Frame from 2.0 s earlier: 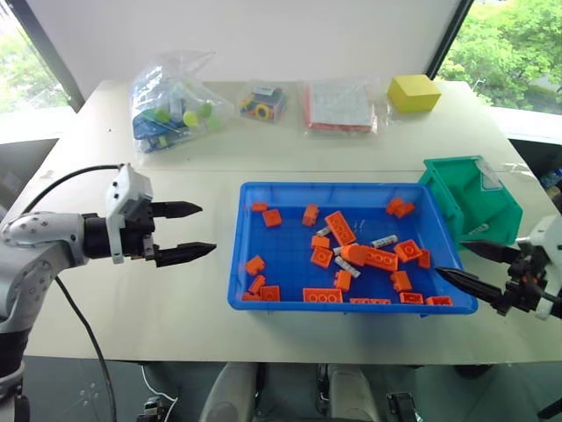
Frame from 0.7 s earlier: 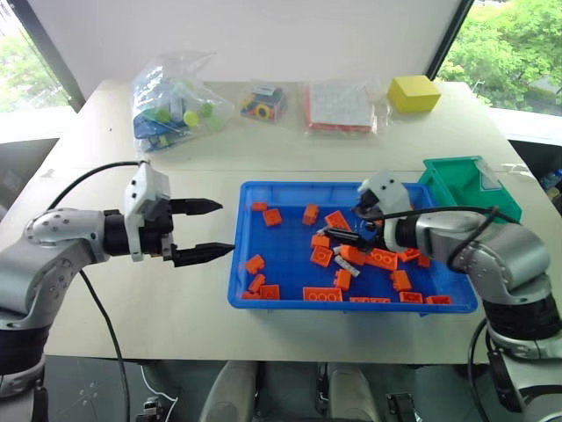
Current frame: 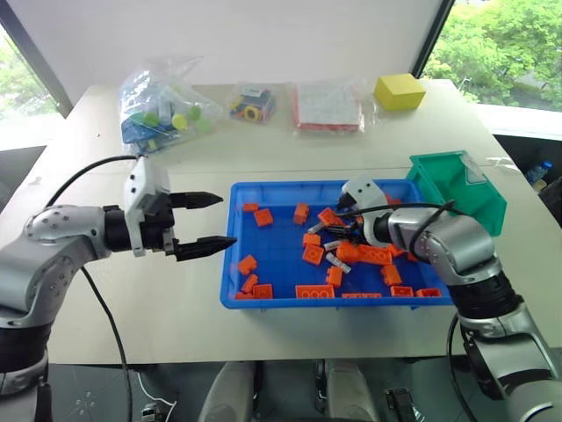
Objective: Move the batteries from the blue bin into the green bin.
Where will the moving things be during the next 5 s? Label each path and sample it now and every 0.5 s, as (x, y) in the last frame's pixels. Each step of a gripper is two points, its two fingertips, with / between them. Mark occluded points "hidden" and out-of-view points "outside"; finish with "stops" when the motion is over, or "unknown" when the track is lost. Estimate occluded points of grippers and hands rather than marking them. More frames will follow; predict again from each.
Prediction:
grey battery: (338, 263) (337, 262) (334, 261) (334, 261) (334, 261) (336, 261) (338, 261) (339, 262) (339, 262) (338, 261) (347, 236)
rounded orange brick: (348, 251) (347, 250) (342, 249) (343, 249) (344, 249) (346, 251) (348, 250) (350, 249) (349, 242) stops
small orange brick: (334, 277) (333, 276) (328, 275) (329, 275) (330, 275) (331, 276) (332, 276) (333, 276) (334, 277) (341, 285) (343, 286)
left gripper: (224, 200)/(237, 239) (224, 195)/(238, 235) (225, 190)/(240, 229) (224, 189)/(240, 228) (223, 187)/(240, 226) (222, 186)/(241, 226) (226, 190)/(243, 229) (233, 188)/(248, 227) stops
right gripper: (334, 211)/(323, 228) (318, 197)/(311, 206) (313, 203)/(312, 215) (310, 200)/(313, 221) (307, 197)/(315, 228) (306, 185)/(314, 225) (334, 218)/(325, 251) (351, 244)/(342, 259) (354, 250)/(337, 265) (343, 254)/(331, 266) (348, 233)/(340, 239)

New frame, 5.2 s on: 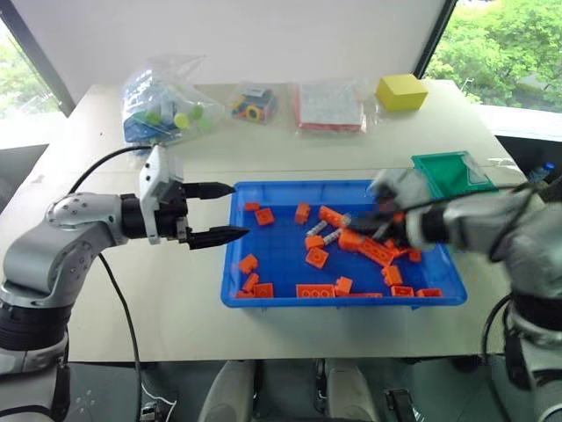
grey battery: (334, 236) (334, 236) (331, 235) (329, 235) (329, 235) (329, 235) (328, 235) (328, 236) (327, 232) (374, 201) (446, 164)
rounded orange brick: (350, 240) (350, 240) (347, 238) (345, 238) (346, 238) (346, 237) (346, 238) (345, 238) (355, 232) stops
left gripper: (235, 190)/(250, 230) (238, 197)/(249, 239) (241, 201)/(250, 244) (242, 201)/(252, 246) (244, 200)/(253, 245) (245, 200)/(255, 247) (246, 202)/(256, 248) (248, 203)/(258, 249) (246, 201)/(258, 246) stops
right gripper: (351, 222)/(346, 226) (406, 176)/(391, 187) (433, 163)/(404, 180) (395, 151)/(369, 178) (336, 193)/(321, 226) (342, 218)/(332, 252) (335, 221)/(329, 255) (328, 223)/(327, 257) (324, 227)/(324, 237) (372, 199)/(369, 206) (438, 156)/(426, 169)

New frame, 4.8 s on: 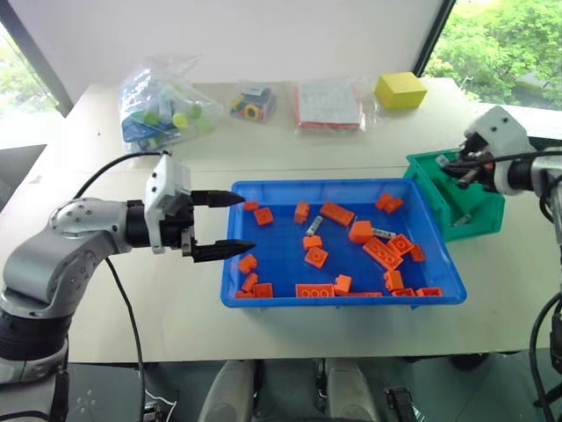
grey battery: (314, 225) (308, 225) (308, 225) (307, 225) (321, 214) (383, 177) (451, 202) hidden hidden hidden hidden
grey battery: (383, 233) (377, 231) (377, 231) (376, 231) (378, 232) (380, 232) (382, 232) (384, 233) (384, 231) (386, 223) (397, 190)
left gripper: (246, 200)/(256, 244) (248, 195)/(259, 240) (244, 197)/(256, 242) (238, 202)/(251, 250) (239, 198)/(253, 244) (250, 198)/(261, 244) (257, 194)/(267, 240) stops
right gripper: (446, 164)/(440, 170) (427, 144)/(406, 168) (316, 197)/(328, 228) (301, 209)/(314, 239) (318, 212)/(312, 221) (383, 172)/(378, 180) (444, 184)/(426, 196) (401, 203)/(391, 231) (388, 218)/(384, 241) (381, 219)/(379, 227) (401, 185)/(395, 194)

